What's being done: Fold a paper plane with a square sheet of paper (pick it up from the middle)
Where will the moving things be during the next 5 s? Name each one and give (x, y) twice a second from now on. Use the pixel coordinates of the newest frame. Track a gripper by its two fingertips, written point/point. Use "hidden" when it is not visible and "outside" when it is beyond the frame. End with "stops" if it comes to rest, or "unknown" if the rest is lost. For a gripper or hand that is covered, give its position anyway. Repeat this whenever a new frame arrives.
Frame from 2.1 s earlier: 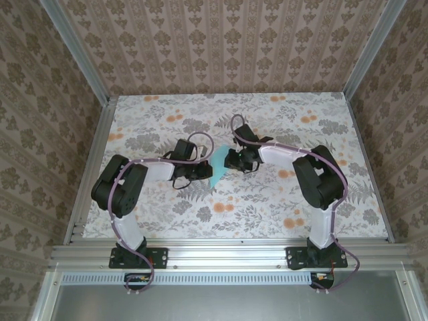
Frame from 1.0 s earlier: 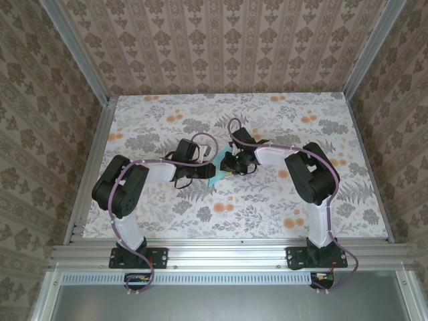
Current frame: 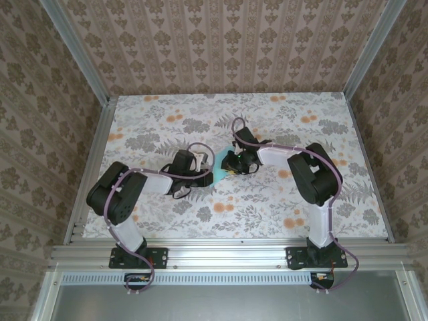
turquoise folded paper: (223, 164) (224, 165) (226, 165) (226, 165) (226, 165) (226, 165) (226, 165) (227, 164) (228, 163) (231, 164) (232, 165)
robot's left gripper: (212, 178)/(213, 178) (213, 180)/(213, 180) (213, 179)/(213, 179) (213, 178)/(213, 179) (212, 177)/(212, 177) (209, 176)/(214, 180) (201, 174)/(212, 177) (205, 180)/(213, 181) (211, 180)/(214, 181) stops
robot's right gripper: (223, 168)/(227, 170) (223, 158)/(230, 163) (219, 159)/(226, 167) (216, 158)/(222, 166) (220, 164)/(224, 167) (222, 168)/(222, 168) (222, 166)/(222, 166) (222, 165)/(222, 165) (222, 163)/(222, 163) (225, 166)/(225, 166) (226, 169)/(226, 169)

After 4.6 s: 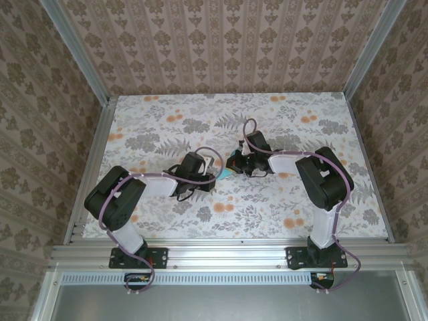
robot's left gripper: (211, 181)/(213, 181) (211, 180)/(214, 181) (207, 178)/(215, 180) (213, 173)/(216, 173) (218, 177)/(221, 176) (218, 176)/(222, 175) (219, 174)/(223, 173) (222, 176)/(225, 176) stops
robot's right gripper: (225, 167)/(225, 167) (227, 170)/(227, 170) (227, 172)/(228, 173) (227, 171)/(228, 172) (228, 171)/(229, 171) (228, 171)/(229, 171) (228, 171)/(229, 171) (227, 170)/(229, 171) (230, 167)/(234, 170) (234, 167)/(238, 169) (239, 175)/(240, 176)

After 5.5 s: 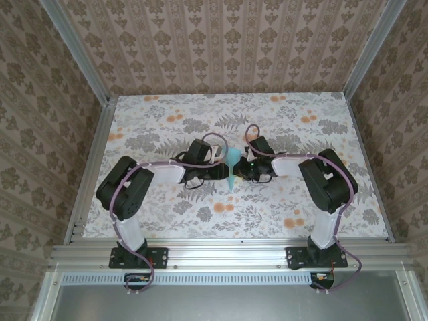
robot's left gripper: (223, 173)/(228, 173) (222, 172)/(228, 171) (222, 175)/(226, 175) (222, 176)/(223, 176) (223, 176)/(223, 176) (224, 175)/(225, 176) (221, 177)/(224, 177) (221, 179)/(221, 179) stops
robot's right gripper: (233, 174)/(235, 175) (232, 173)/(234, 174) (231, 172)/(233, 173) (233, 169)/(235, 171) (231, 170)/(232, 171) (230, 169)/(231, 170) (230, 169)/(231, 169) (230, 168)/(231, 169) (227, 158)/(232, 163) (225, 155)/(232, 163) (227, 161)/(232, 166)

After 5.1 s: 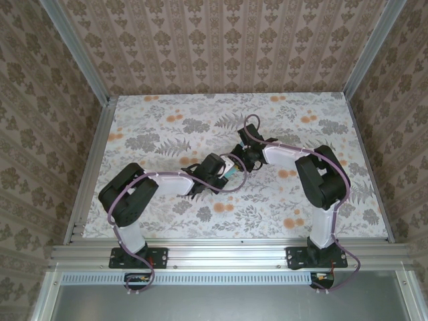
robot's left gripper: (220, 177)/(220, 177) (216, 176)/(221, 180) (212, 177)/(220, 179) (215, 180)/(219, 180) (217, 179)/(220, 180) (217, 178)/(219, 179) (217, 178)/(219, 179) (217, 178)/(220, 179) (218, 179)/(225, 182) (218, 171)/(223, 171) (223, 171)/(226, 170)

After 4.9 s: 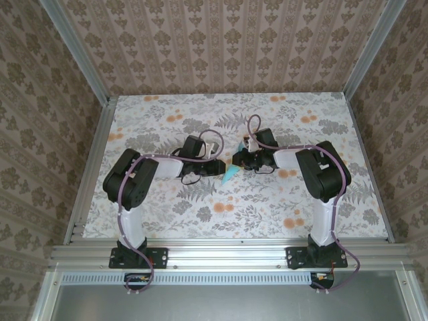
robot's left gripper: (222, 171)/(226, 170) (226, 173)/(229, 173) (228, 174)/(230, 174) (230, 176)/(233, 176) (229, 175)/(233, 176) (225, 170)/(231, 171) (225, 174)/(231, 174) (225, 174)/(231, 174) (225, 174)/(230, 174) (226, 169)/(231, 169) (221, 176)/(229, 177)

